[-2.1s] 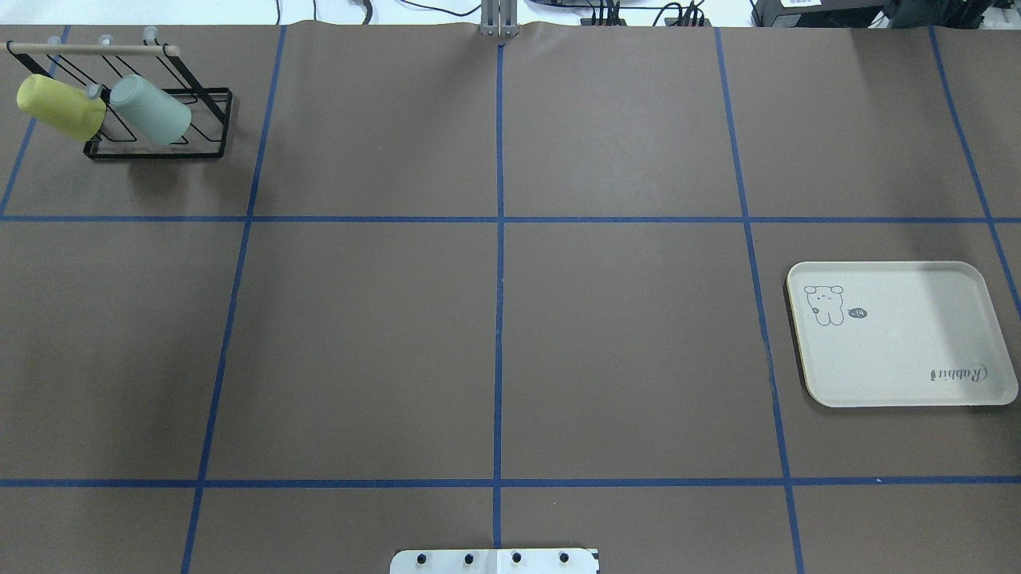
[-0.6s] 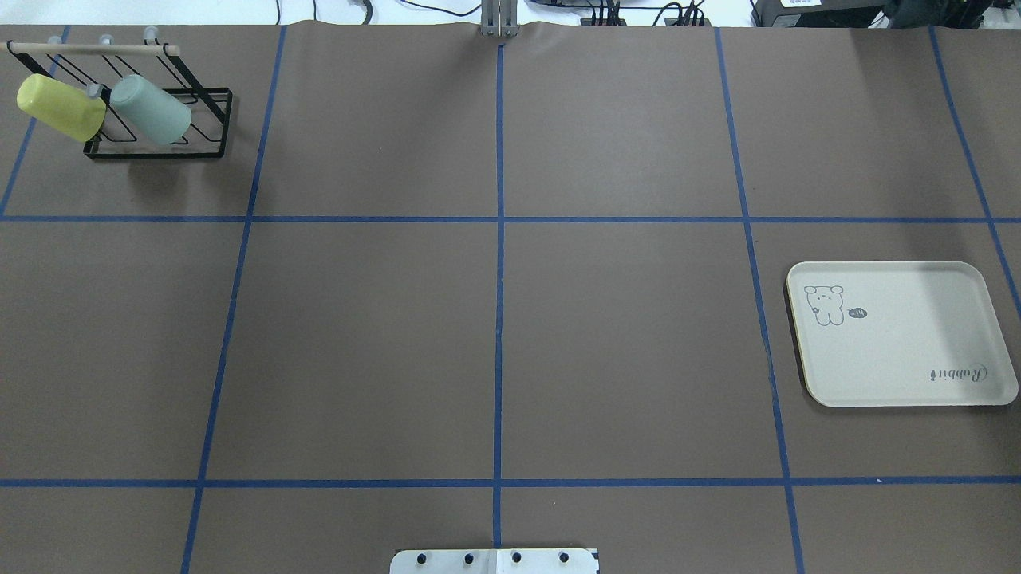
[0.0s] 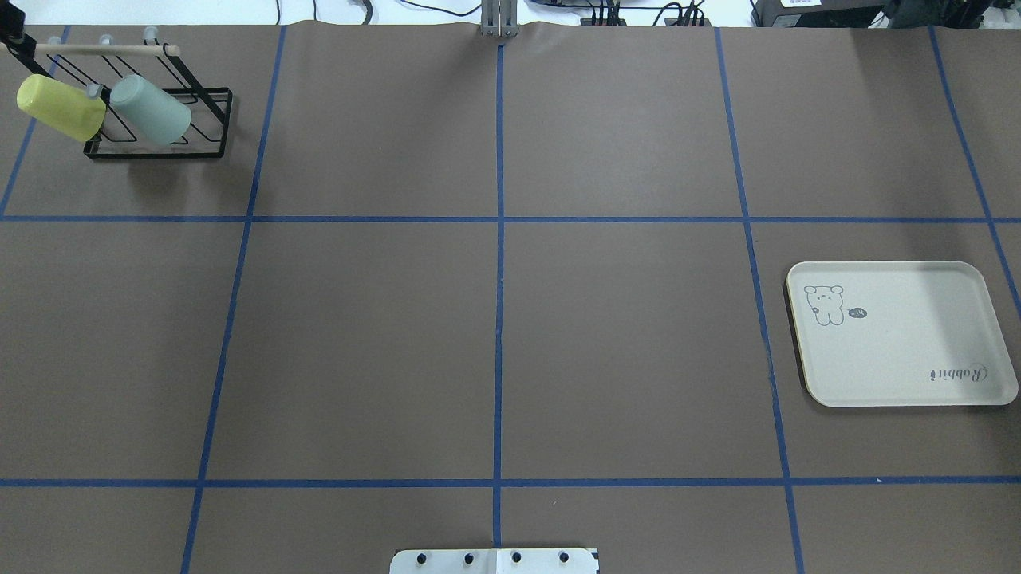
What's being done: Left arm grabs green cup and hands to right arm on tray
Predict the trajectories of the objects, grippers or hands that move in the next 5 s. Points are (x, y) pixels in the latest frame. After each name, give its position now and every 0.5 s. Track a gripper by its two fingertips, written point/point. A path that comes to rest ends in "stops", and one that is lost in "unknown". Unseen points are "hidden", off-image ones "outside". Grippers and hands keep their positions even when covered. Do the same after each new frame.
robot's left gripper: outside/(68, 60) (33, 76)/(103, 70) (47, 96)/(108, 81) (84, 120)/(138, 101) (90, 114)/(143, 93) (95, 112)/(147, 89) (111, 124)/(163, 101) (114, 126)/(165, 103) (115, 120)/(167, 98) (100, 107)/(154, 87) (99, 107)/(152, 86)

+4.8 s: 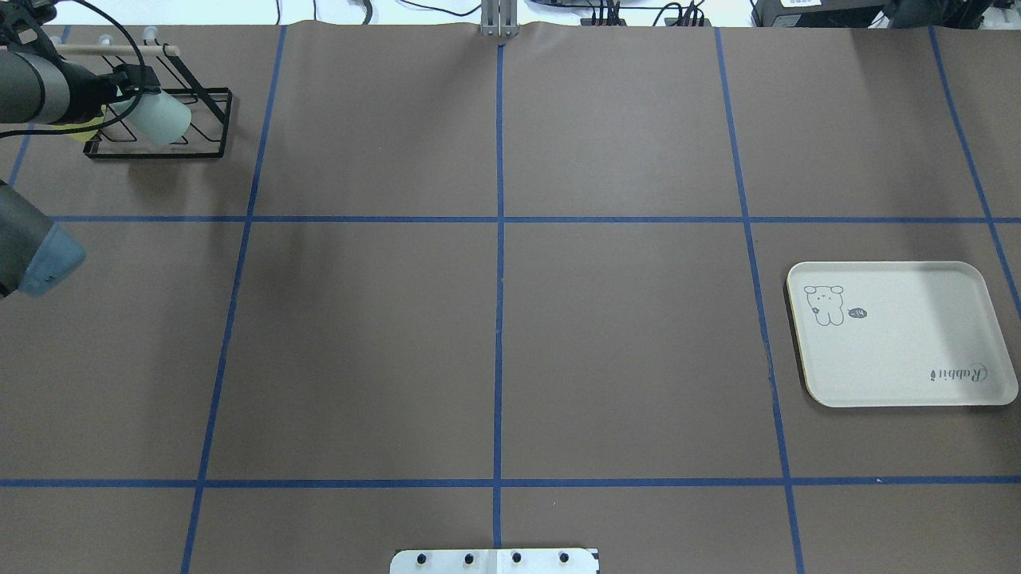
pale green cup: (152, 110) (152, 110) (152, 110) (152, 110) (153, 107) (143, 92) (117, 68) (106, 59) (147, 37) (268, 58) (362, 75)
robot's left gripper: (99, 107)/(152, 87) (102, 105)/(154, 85) (106, 103)/(156, 84) (110, 103)/(156, 86) (118, 98)/(154, 84) (109, 85)/(146, 70) (72, 54)/(114, 42) (49, 43)/(96, 29) (132, 29)/(171, 2) (268, 63)/(295, 24) (330, 86)/(352, 43)
robot's right gripper: outside outside outside outside outside outside outside outside outside (993, 129)/outside (833, 103)/(874, 125)

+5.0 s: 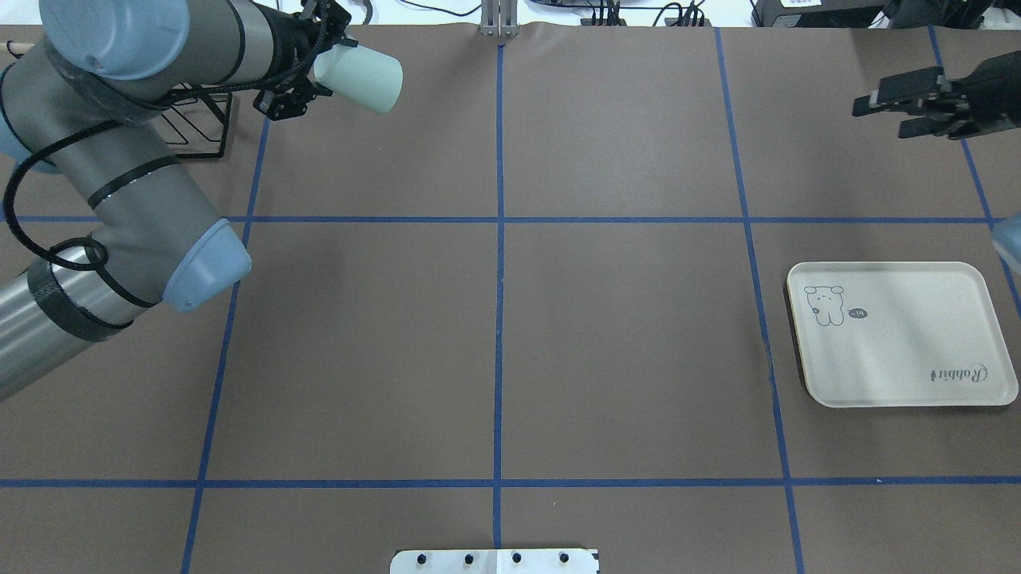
pale green cup: (357, 75) (416, 85) (474, 123) (490, 124) (506, 125) (522, 126) (526, 129) (529, 133) stops
robot's left gripper: (325, 85)/(347, 42) (388, 101)/(399, 50) (443, 145)/(452, 89) (476, 169)/(481, 108) (486, 163)/(485, 97) (494, 163)/(493, 96) (500, 164)/(498, 94) (505, 174)/(504, 104) stops
robot's right gripper: (850, 106)/(893, 125) (684, 109)/(720, 143) (614, 133)/(647, 166) (602, 142)/(630, 172) (609, 148)/(629, 174) (593, 148)/(613, 174) (589, 135)/(609, 162) (584, 132)/(604, 159) (569, 146)/(589, 171) (555, 149)/(572, 169) (549, 144)/(563, 160)

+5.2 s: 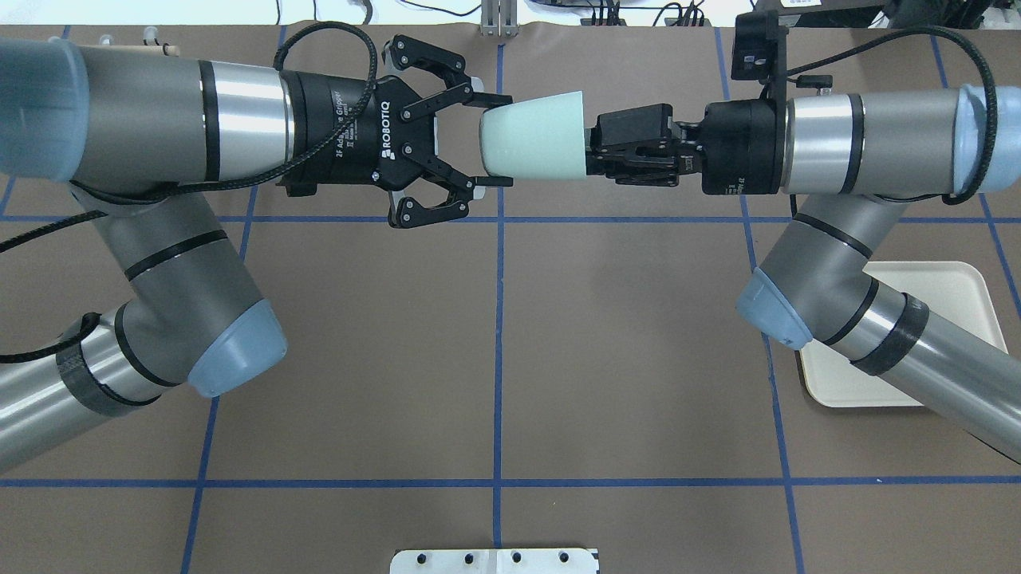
pale green cup: (533, 137) (533, 137) (533, 137) (531, 136) (527, 133) (537, 133) (581, 121) (674, 96) (768, 82) (858, 106) (947, 170)
robot's left gripper: (506, 176)/(505, 106) (506, 176)/(505, 106) (506, 176)/(505, 107) (505, 176)/(504, 107) (497, 191)/(496, 91) (494, 191)/(494, 91) (491, 190)/(491, 89) (483, 185)/(490, 85) (448, 177)/(476, 95) (385, 143)/(428, 80) (325, 131)/(371, 76)
robot's right gripper: (549, 143)/(560, 157) (549, 144)/(558, 154) (550, 144)/(556, 151) (551, 145)/(553, 148) (552, 143)/(553, 144) (556, 142)/(557, 143) (600, 134)/(601, 135) (693, 98)/(694, 100) (793, 77)/(795, 77) (864, 96)/(866, 96) (986, 151)/(989, 150)

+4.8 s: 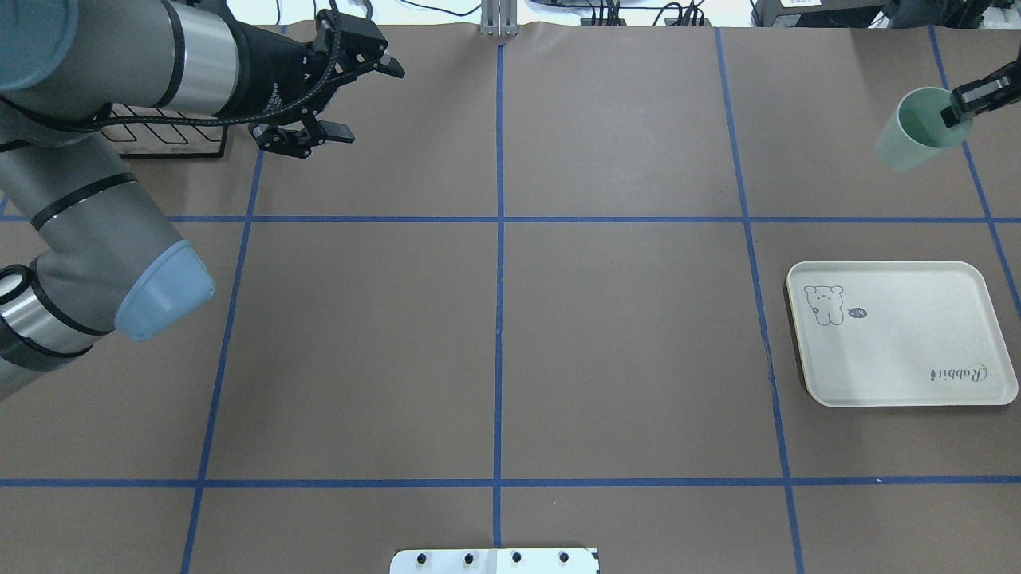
pale green cup: (922, 129) (990, 239) (1001, 292) (971, 303) (942, 315) (935, 317) stops
robot's left gripper: (350, 131)/(395, 72) (262, 139)/(309, 95) (151, 144)/(204, 113) (124, 144)/(178, 115) (117, 148)/(171, 119) (117, 149)/(171, 120) (117, 150)/(170, 120) (60, 130)/(122, 110) outside outside outside
robot's right gripper: (940, 117)/(942, 116) outside (1018, 286)/(1019, 285) (953, 289)/(955, 288) (945, 299)/(947, 298) (946, 301)/(948, 300) (932, 305)/(961, 290) (951, 289)/(996, 270) (1002, 265)/outside outside outside

